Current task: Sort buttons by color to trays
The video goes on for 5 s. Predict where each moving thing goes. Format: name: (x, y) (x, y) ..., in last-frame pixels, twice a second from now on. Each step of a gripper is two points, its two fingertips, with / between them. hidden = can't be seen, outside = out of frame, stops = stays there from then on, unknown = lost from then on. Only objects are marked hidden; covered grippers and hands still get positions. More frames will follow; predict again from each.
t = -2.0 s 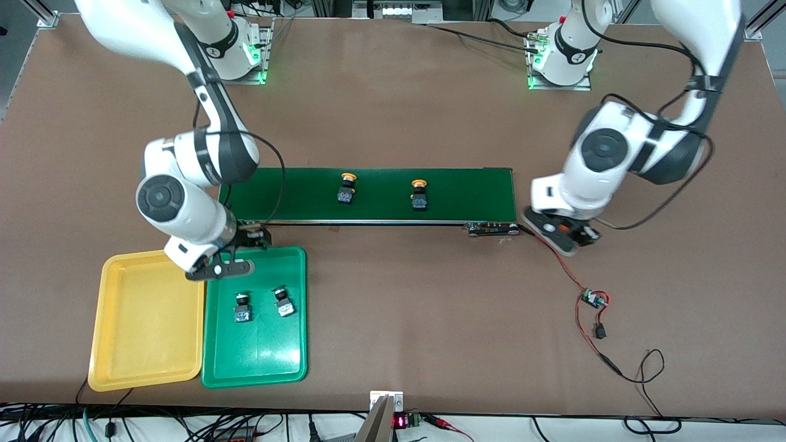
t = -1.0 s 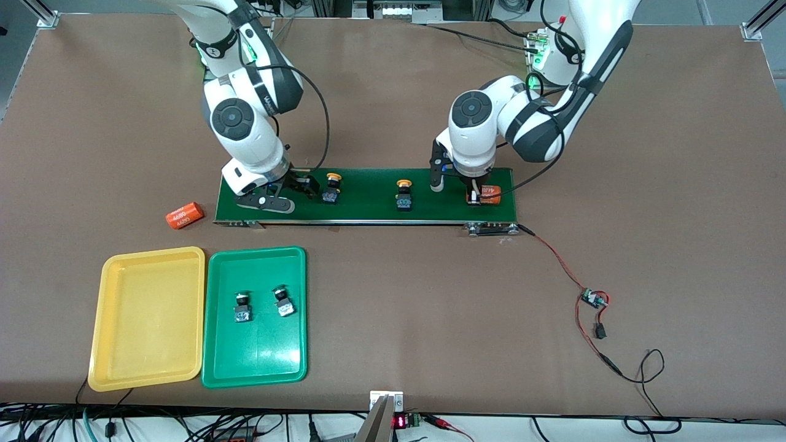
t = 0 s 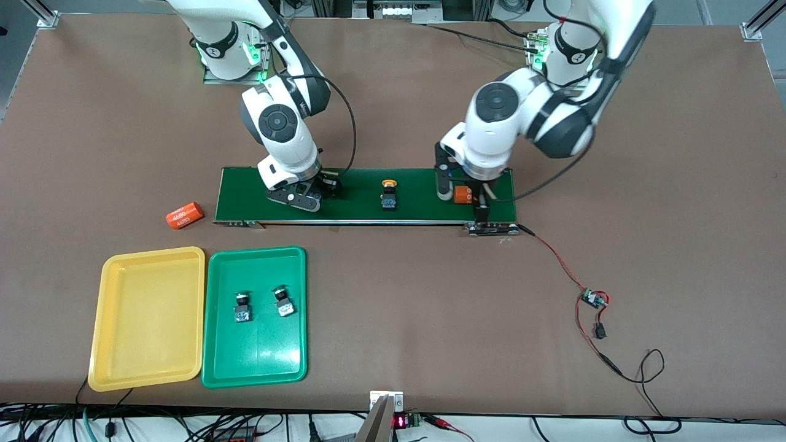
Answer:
yellow-capped push button: hidden hidden hidden (181, 264) (156, 280) (145, 288) stops
yellow-capped push button: (388, 194) (382, 194) (374, 194) (367, 194) (359, 194) (352, 194) (344, 194) (337, 194) (330, 194) (323, 194) (316, 194)
orange cylinder: (470, 194) (463, 194) (456, 194) (449, 193) (442, 193) (434, 193) (427, 193) (419, 193) (412, 193) (404, 193) (397, 193)
robot's left gripper: (472, 186)/(476, 218) (504, 210)/(529, 239) (557, 223)/(599, 233) (628, 221)/(675, 220) (695, 203)/(741, 197) (680, 202)/(727, 197) (692, 199)/(741, 195) (683, 188)/(731, 185) (675, 181)/(725, 180) stops
robot's right gripper: (303, 188)/(331, 196) (308, 197)/(321, 201) (243, 228)/(260, 229) (176, 265)/(191, 264) (148, 282)/(163, 280) (134, 292)/(149, 290) (130, 292)/(155, 289) (137, 280)/(169, 276) (162, 248)/(195, 246) (209, 208)/(242, 210) (259, 195)/(293, 198)

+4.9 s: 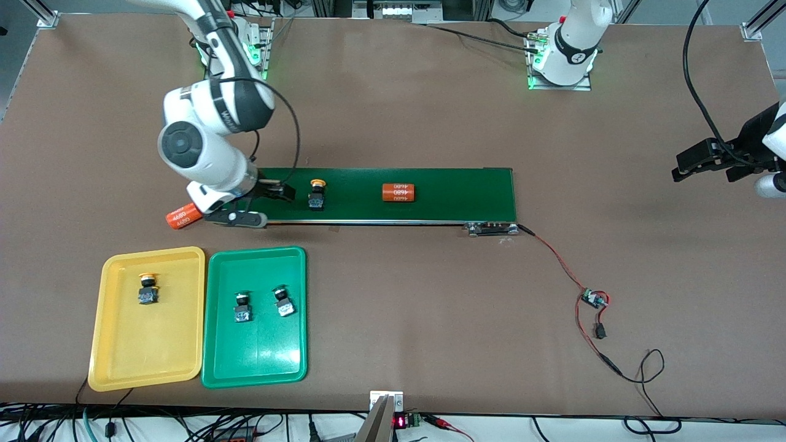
yellow-capped push button: (317, 194) (310, 194) (304, 194) (297, 195) (272, 206) (225, 234) (182, 264) (173, 277) stops
orange cylinder: (398, 193) (391, 192) (384, 192) (377, 192) (370, 192) (363, 192) (357, 192) (350, 192) (343, 192) (336, 192) (330, 192)
robot's right gripper: (254, 196)/(288, 199) (270, 196)/(304, 198) (277, 198)/(310, 201) (280, 203)/(301, 204) (268, 216)/(283, 217) (207, 251)/(223, 251) (169, 278)/(184, 276) (164, 288)/(180, 285) (160, 290)/(183, 287) (147, 287)/(184, 281) (110, 236)/(152, 230)

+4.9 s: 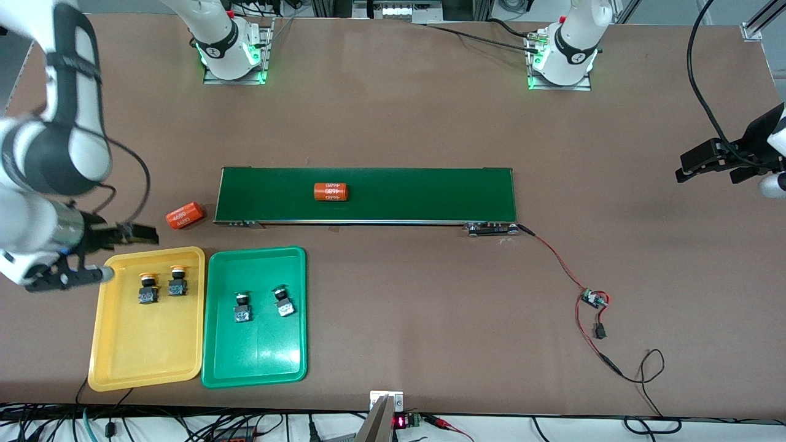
orange cylinder: (330, 192) (323, 192) (316, 192) (309, 192) (302, 191) (295, 191) (289, 190) (282, 190) (274, 190) (267, 190) (260, 190)
robot's right gripper: (115, 245)/(155, 239) (78, 188)/(126, 180) (77, 154)/(125, 150) (82, 155)/(129, 152) (79, 155)/(125, 152) (89, 161)/(134, 158) (91, 163)/(135, 160) (105, 167)/(149, 162) stops

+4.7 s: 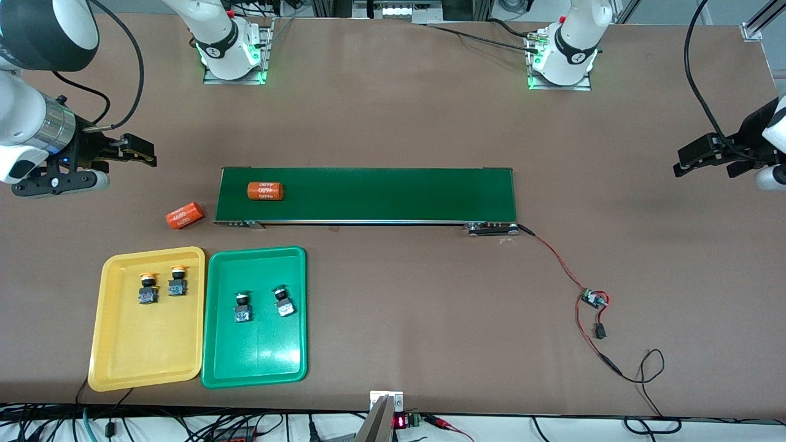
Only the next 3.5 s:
orange cylinder: (264, 190) (257, 190) (249, 190) (242, 190) (235, 190) (228, 191) (220, 193) (212, 195)

